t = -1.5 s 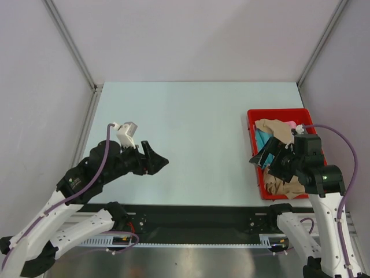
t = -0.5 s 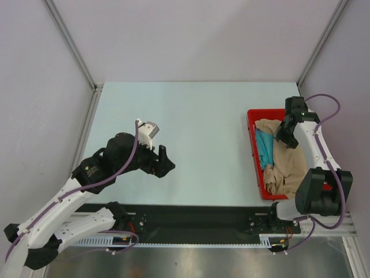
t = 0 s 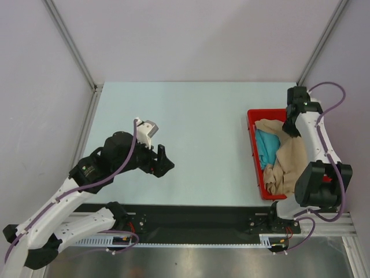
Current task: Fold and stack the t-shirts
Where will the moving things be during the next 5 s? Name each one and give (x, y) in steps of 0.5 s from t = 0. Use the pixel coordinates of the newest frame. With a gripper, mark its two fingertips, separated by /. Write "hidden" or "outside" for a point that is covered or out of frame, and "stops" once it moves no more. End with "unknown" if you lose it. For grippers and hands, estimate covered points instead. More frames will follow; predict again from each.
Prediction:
tan t-shirt: (288, 158) (256, 159) (225, 159) (199, 160) (199, 160) (199, 160) (183, 157) (129, 147) (116, 132) (175, 147) (179, 152)
robot's left gripper: (159, 156)/(174, 164) (151, 148)/(166, 154) (120, 149)/(135, 151) (157, 167)/(175, 167) (165, 158)/(176, 153) (170, 160)/(177, 156) (165, 149)/(165, 149) (116, 99)/(116, 99) (132, 43)/(132, 43) (181, 102)/(196, 102) (181, 138)/(195, 143)
robot's right gripper: (293, 135)/(293, 135) (306, 39)/(306, 39) (198, 76)/(213, 81) (217, 178)/(229, 180) (204, 191)/(212, 191) (190, 200)/(202, 197) (197, 193)/(197, 193) (141, 179)/(141, 179) (180, 133)/(180, 133) (227, 142)/(227, 142) (232, 162)/(232, 162)

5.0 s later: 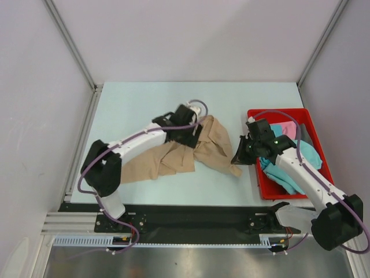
tan t-shirt: (179, 152) (181, 154) (183, 156) (170, 153) (141, 140) (121, 120) (99, 142) (156, 136) (173, 134) stops
robot's left gripper: (181, 138)/(195, 143) (184, 162)/(191, 165) (184, 171)/(184, 171) (156, 122)/(156, 122) (89, 63)/(89, 63) (16, 39)/(16, 39) outside (154, 48)/(154, 48) (148, 69)/(165, 69) (168, 119)/(180, 120) (154, 161)/(163, 156)
robot's right gripper: (232, 162)/(232, 162) (238, 171)/(238, 171) (238, 173)/(238, 173) (236, 177)/(236, 177) (236, 174)/(236, 174) (235, 152)/(235, 152) (228, 154)/(228, 154) (218, 135)/(218, 135) (223, 130)/(223, 130) (230, 149)/(230, 149) (223, 151)/(223, 151)

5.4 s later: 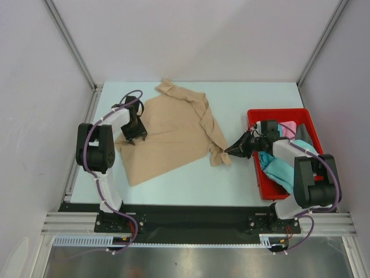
tan t-shirt: (171, 133) (171, 133) (171, 133) (171, 133) (171, 133) (171, 133) (171, 133) (171, 133) (172, 133) (172, 131) (172, 109)
robot's left gripper: (134, 144)/(143, 140) (132, 135)/(146, 132) (129, 162)/(142, 155) (127, 166)/(139, 159) (127, 169)/(139, 161) (126, 175)/(138, 166) (121, 188)/(130, 177) (123, 189)/(130, 180) (123, 187)/(128, 180) (126, 179)/(126, 179) (93, 108)/(93, 108)
robot's right gripper: (225, 151)/(225, 152) (228, 152)/(236, 154) (221, 175)/(230, 173) (218, 175)/(228, 172) (221, 173)/(227, 172) (224, 171)/(225, 171) (230, 160)/(230, 160) (229, 160)/(229, 160) (232, 157)/(232, 157) (234, 152)/(234, 152) (241, 80)/(241, 80)

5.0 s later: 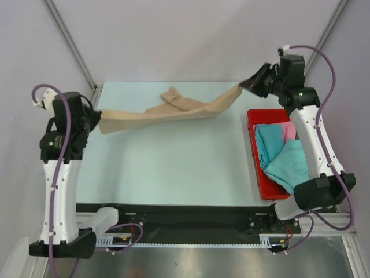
tan t-shirt: (172, 110) (171, 93) (193, 94) (196, 127) (185, 155) (175, 153) (174, 141) (174, 139) (171, 125) (162, 98) (152, 139)
robot's left gripper: (95, 112)/(95, 112) (71, 64)/(71, 64) (67, 62)/(67, 62) (30, 91)/(30, 91) (10, 114)/(10, 114) (86, 112)/(86, 112) (98, 123)/(98, 123) (100, 123)/(100, 123) (94, 111)/(94, 111) (38, 72)/(38, 72) outside
robot's right gripper: (241, 85)/(241, 85) (256, 30)/(256, 30) (286, 3)/(286, 3) (307, 52)/(307, 52) (313, 66)/(313, 66) (218, 61)/(218, 61) (208, 76)/(208, 76) (211, 78)/(211, 78) (217, 51)/(217, 51) (254, 25)/(254, 25) (286, 36)/(286, 36)

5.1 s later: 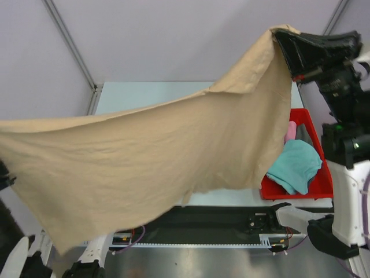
tan t-shirt: (150, 148) (173, 153) (173, 146) (173, 148) (175, 151) (175, 154) stops
robot's left gripper: outside (79, 109)/(79, 109) (94, 132)/(94, 132) (99, 131)/(99, 131) (100, 141)/(100, 141) (104, 153)/(104, 153) (105, 158)/(105, 158) (94, 156)/(105, 148) (100, 152)/(105, 147) (103, 151)/(108, 147) (104, 150)/(107, 147)
robot's right gripper: (275, 27)/(275, 27) (206, 56)/(206, 56) (199, 78)/(199, 78) (204, 84)/(204, 84) (214, 89)/(214, 89) (219, 111)/(219, 111) (223, 118)/(224, 118) (221, 98)/(235, 103) (216, 98)/(224, 104) (216, 100)/(219, 105) (216, 105)/(216, 105)

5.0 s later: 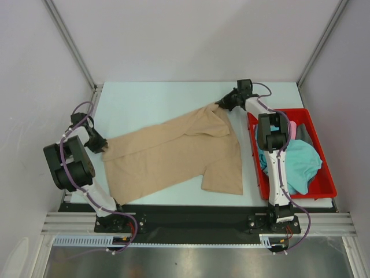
robot's left gripper: (104, 150)/(107, 147) (104, 150)/(106, 148) (102, 151)/(109, 144) (99, 152)/(105, 146) (116, 152)/(120, 149) (140, 154)/(144, 152) (143, 151)/(146, 149) (142, 149)/(146, 147) (141, 147)/(145, 145) stops
robot's right gripper: (217, 104)/(217, 104) (217, 93)/(217, 93) (224, 87)/(230, 91) (228, 86)/(236, 91) (222, 123)/(227, 125) (220, 122)/(227, 125) (225, 121)/(230, 123) (226, 121)/(226, 121) (230, 127)/(230, 127) (227, 129)/(227, 129) (221, 103)/(221, 103)

